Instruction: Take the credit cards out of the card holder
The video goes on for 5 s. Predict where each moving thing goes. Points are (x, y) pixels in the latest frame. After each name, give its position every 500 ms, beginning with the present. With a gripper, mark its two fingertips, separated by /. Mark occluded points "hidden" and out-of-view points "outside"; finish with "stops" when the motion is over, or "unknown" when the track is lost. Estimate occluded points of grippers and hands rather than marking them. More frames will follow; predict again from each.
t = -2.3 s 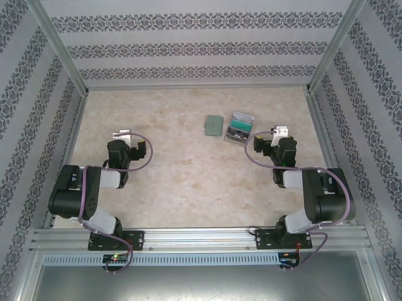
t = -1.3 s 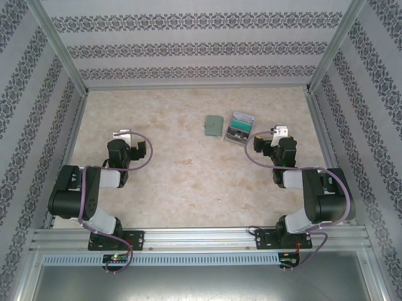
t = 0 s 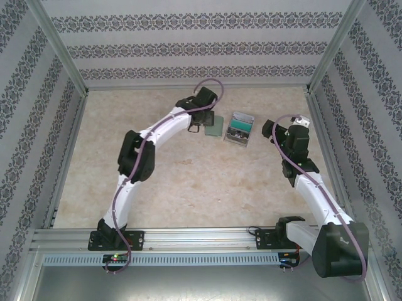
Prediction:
green card holder: (214, 125) (213, 125) (211, 127) (201, 140) (199, 150) (197, 159) (196, 158) (196, 158) (197, 159) (198, 162) (196, 165)
robot's left gripper: (195, 119)/(207, 120) (205, 123)/(215, 125) (208, 124)/(209, 124) (195, 141)/(195, 141) (191, 154)/(191, 154) (193, 157)/(193, 157) (194, 157)/(194, 157) (192, 158)/(192, 158) (181, 151)/(181, 151) (182, 155)/(189, 154) (190, 161)/(199, 161)
robot's right gripper: (271, 122)/(291, 132) (268, 123)/(288, 131) (265, 124)/(285, 132) (250, 125)/(271, 131) (217, 137)/(229, 141) (201, 153)/(210, 158) (199, 156)/(207, 161) (203, 159)/(203, 159) (207, 157)/(208, 157) (207, 159)/(207, 159) (205, 160)/(205, 160)

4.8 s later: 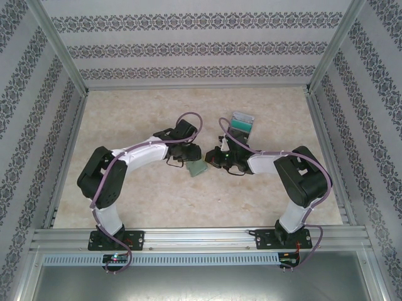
green card holder: (196, 165) (197, 166) (192, 166) (180, 167) (188, 164) (192, 163) (195, 163) (197, 165) (198, 164) (200, 162) (201, 163)
robot's left gripper: (190, 157)/(198, 156) (191, 162)/(196, 163) (189, 161)/(189, 161) (177, 161)/(177, 161) (187, 158)/(187, 158) (192, 156)/(192, 156) (188, 158)/(195, 158) (191, 160)/(196, 161) (191, 159)/(191, 159) (175, 156)/(175, 156) (180, 158)/(189, 158)
robot's right gripper: (205, 159)/(205, 160) (205, 160)/(205, 160) (204, 160)/(204, 160) (206, 158)/(208, 160) (196, 154)/(204, 159) (194, 152)/(195, 154) (197, 152)/(197, 153) (198, 155)/(199, 156) (199, 154)/(200, 155) (203, 152)/(204, 153) (203, 153)/(204, 154)

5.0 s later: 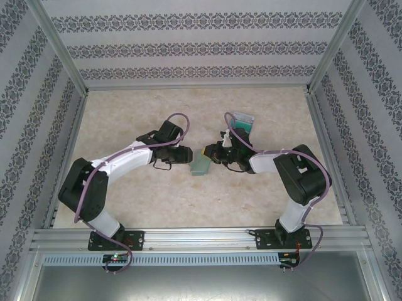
green card holder: (201, 163) (200, 164) (194, 166) (191, 162) (187, 162) (185, 162) (187, 162) (187, 162) (183, 164) (187, 164) (188, 164)
robot's left gripper: (180, 159)/(190, 158) (186, 162)/(186, 162) (184, 157)/(184, 157) (179, 153)/(179, 153) (174, 156)/(174, 156) (172, 161)/(172, 161) (172, 163)/(172, 163) (172, 165)/(172, 165) (176, 166)/(176, 166) (165, 159)/(173, 159) (169, 157)/(177, 155)
robot's right gripper: (203, 153)/(204, 154) (201, 154)/(203, 155) (198, 153)/(205, 159) (196, 156)/(205, 162) (194, 159)/(201, 163) (198, 162)/(199, 163) (198, 160)/(201, 161) (201, 159)/(202, 159) (193, 158)/(193, 158) (201, 161)/(202, 161) (205, 163)/(205, 163)

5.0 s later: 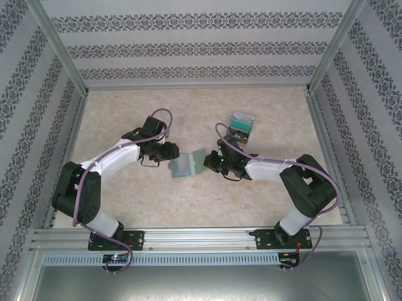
robot's left gripper: (169, 157)/(177, 155) (173, 166)/(181, 162) (172, 169)/(182, 166) (173, 171)/(182, 167) (177, 169)/(188, 165) (176, 168)/(193, 162) (173, 164)/(189, 160) (173, 162)/(177, 161) (173, 167)/(176, 166) stops
robot's right gripper: (205, 163)/(205, 163) (205, 164)/(205, 164) (203, 164)/(203, 165) (202, 167)/(203, 167) (202, 167)/(203, 167) (202, 167)/(203, 167) (203, 165)/(208, 167) (198, 152)/(201, 153) (188, 165)/(190, 166) (187, 167)/(189, 168) (185, 166)/(187, 167)

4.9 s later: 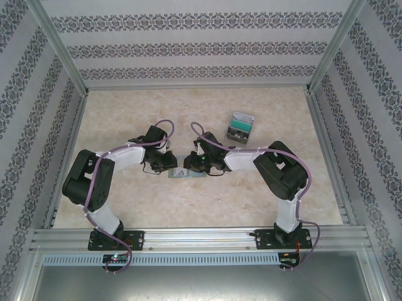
white patterned credit card: (181, 166) (182, 166) (182, 166) (182, 166) (184, 166) (185, 166) (190, 165) (196, 164) (206, 155) (223, 134) hidden
robot's left gripper: (173, 168)/(175, 167) (173, 168)/(174, 167) (174, 167)/(174, 167) (174, 167)/(174, 167) (174, 167)/(174, 167) (174, 167)/(174, 167) (174, 167)/(174, 167) (174, 167)/(174, 167) (173, 166)/(173, 166) (165, 149)/(181, 146) (160, 143)/(180, 141)
robot's right gripper: (184, 166)/(187, 167) (185, 165)/(188, 166) (188, 167)/(190, 167) (186, 167)/(188, 168) (188, 167)/(188, 167) (192, 168)/(193, 168) (188, 167)/(190, 167) (196, 166)/(197, 166) (207, 161)/(207, 161) (227, 140)/(228, 140) (241, 121)/(242, 121)

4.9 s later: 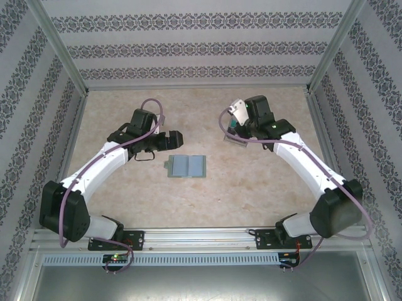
robot's left gripper: (161, 144)/(181, 141) (160, 143)/(179, 141) (158, 142)/(178, 140) (158, 143)/(178, 141) (158, 143)/(178, 141) (157, 142)/(177, 140) (155, 143)/(176, 141) (155, 143)/(175, 141) (157, 147)/(177, 144) (165, 157)/(180, 153) (174, 167)/(186, 163)
robot's right gripper: (241, 124)/(241, 124) (242, 121)/(242, 121) (244, 117)/(244, 116) (244, 120)/(244, 120) (248, 110)/(250, 106) (243, 116)/(247, 110) (243, 121)/(247, 116) (249, 114)/(253, 109) (247, 108)/(251, 106) (223, 136)/(223, 136) (205, 166)/(205, 166)

